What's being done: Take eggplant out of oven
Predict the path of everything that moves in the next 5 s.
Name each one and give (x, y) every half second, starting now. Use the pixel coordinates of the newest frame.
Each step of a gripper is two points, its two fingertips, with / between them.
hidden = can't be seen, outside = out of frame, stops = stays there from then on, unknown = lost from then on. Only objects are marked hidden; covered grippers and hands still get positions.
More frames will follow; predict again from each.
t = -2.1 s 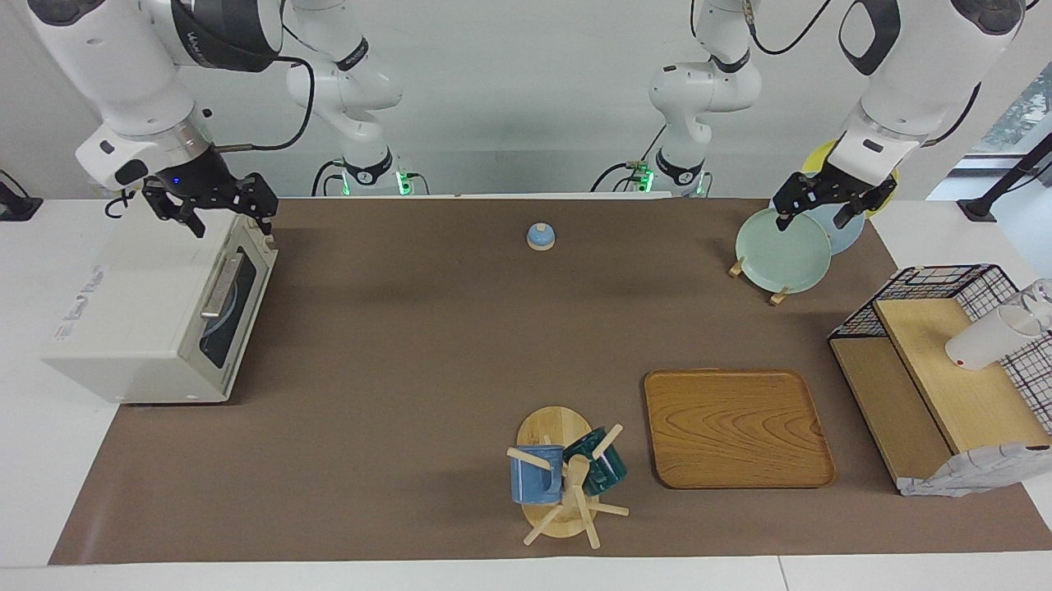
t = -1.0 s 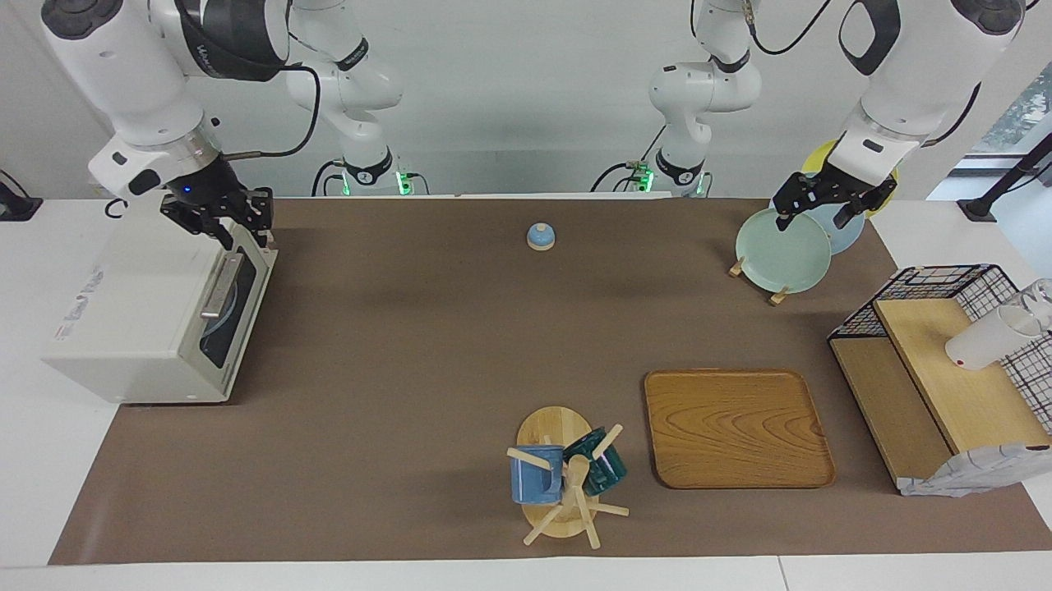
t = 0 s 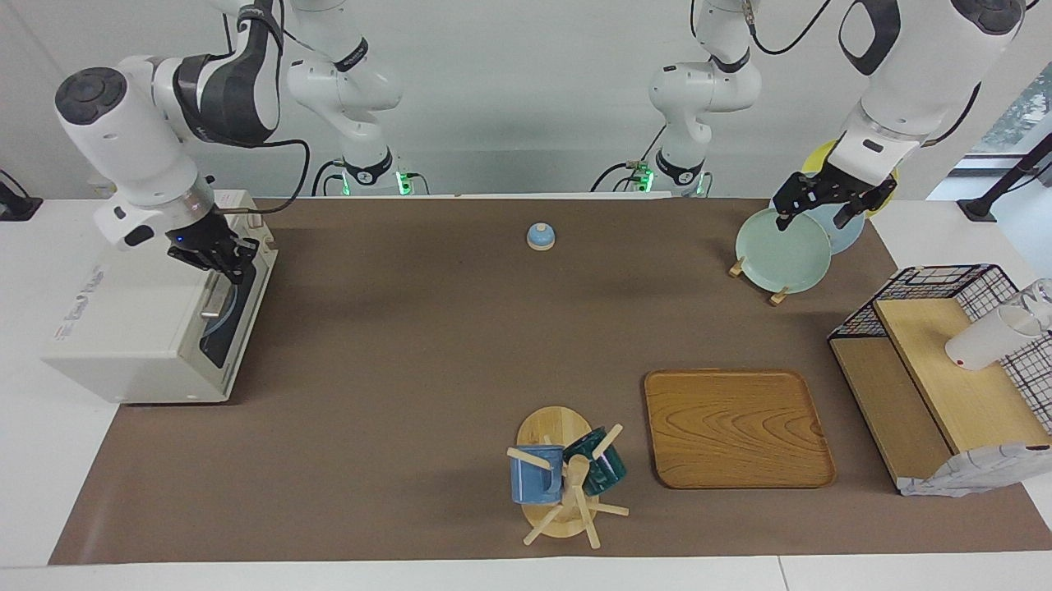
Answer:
oven door: (235, 309) (235, 309) (238, 310) (259, 316) (277, 325) (283, 329) stops
light blue plate: (215, 305) (215, 305) (215, 305) (216, 305) (225, 305) (232, 306) (241, 309) (246, 310) (246, 311) (244, 313) (253, 315)
dark purple eggplant: hidden hidden hidden (191, 314) (205, 314) (215, 313) (228, 311) (229, 314) (230, 314) (231, 315) (243, 319)
robot's right gripper: (238, 283)/(239, 283) (230, 286)/(230, 286) (241, 289)/(242, 289) (304, 309)/(304, 309) (320, 323)/(320, 323) (327, 326)/(327, 326) (339, 323)/(343, 324) (287, 306)/(317, 309) (277, 313)/(303, 314) (289, 313)/(299, 313) (297, 309)/(298, 309)

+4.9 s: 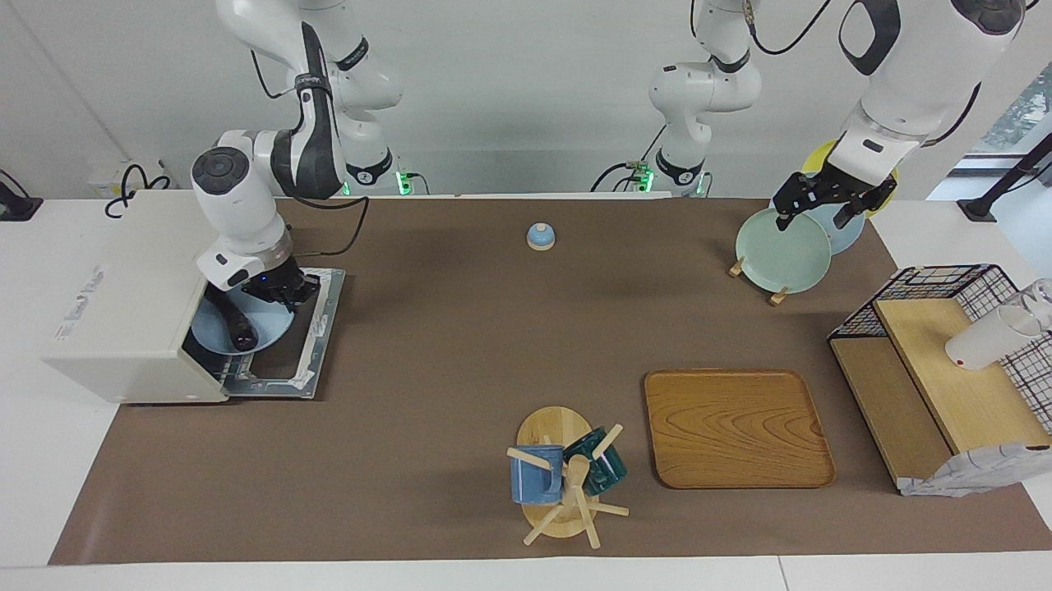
light blue plate: (243, 315) (284, 315) (365, 307) (527, 301) (536, 309) stops
dark purple eggplant: (233, 318) (273, 320) (352, 313) (512, 304) (521, 312) (533, 312) (550, 309) stops
robot's left gripper: (785, 226)/(839, 223) (785, 226)/(839, 223) (785, 226)/(839, 223) (785, 226)/(839, 223) (785, 226)/(839, 223) (785, 226)/(839, 223) (784, 225)/(838, 222) (783, 224)/(837, 221) (720, 243)/(772, 240) (599, 308)/(645, 303) (552, 329)/(596, 325)
robot's right gripper: (293, 310)/(295, 310) (337, 297)/(338, 297) (472, 274)/(474, 274) (571, 296)/(573, 297) (580, 306)/(581, 307) (582, 305)/(592, 305) (520, 312)/(535, 314) (393, 326)/(393, 326) (356, 339)/(356, 339) (334, 340)/(334, 340) (331, 339)/(332, 339)

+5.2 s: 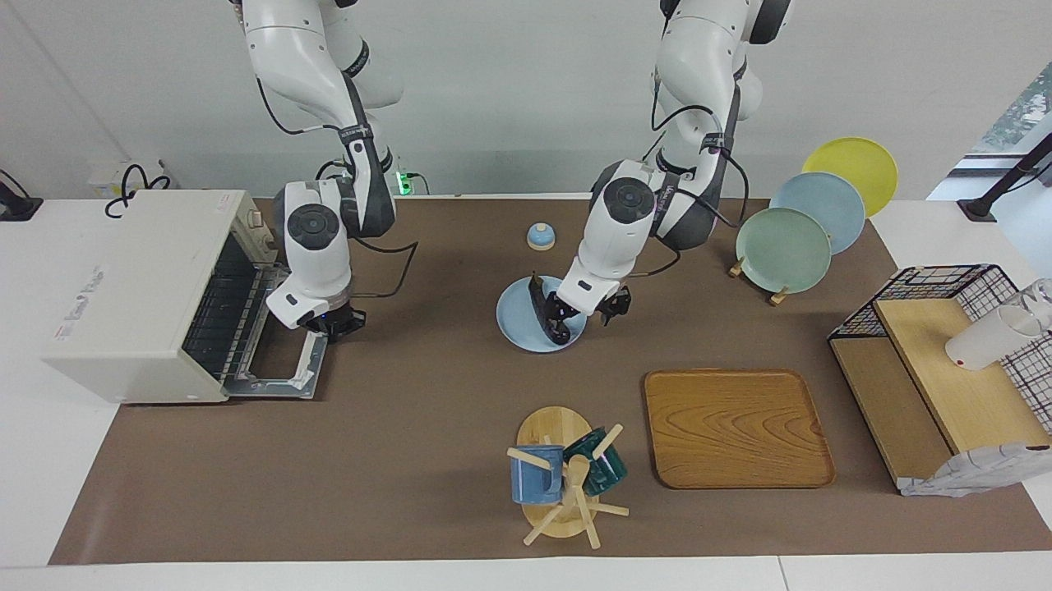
oven door: (286, 332) (262, 318) (245, 311) (235, 309) stops
dark purple eggplant: (546, 310) (547, 312) (547, 312) (548, 314) (598, 320) (648, 351) (697, 388) (744, 424) (739, 424) stops
robot's left gripper: (543, 326)/(586, 321) (531, 320)/(572, 316) (528, 319)/(558, 316) (540, 322)/(552, 320) (610, 323)/(624, 321) (728, 361)/(741, 358) (739, 420)/(752, 417) (734, 426)/(747, 423) (725, 425)/(767, 414) (769, 369)/(819, 358) (789, 281)/(844, 276)
robot's right gripper: (327, 334)/(328, 334) (284, 310)/(285, 310) (227, 291)/(227, 291) (219, 252)/(222, 252) (203, 241)/(253, 241) (209, 236)/(270, 235) (222, 233)/(283, 231) (223, 227)/(282, 227) (211, 231)/(271, 232) stops

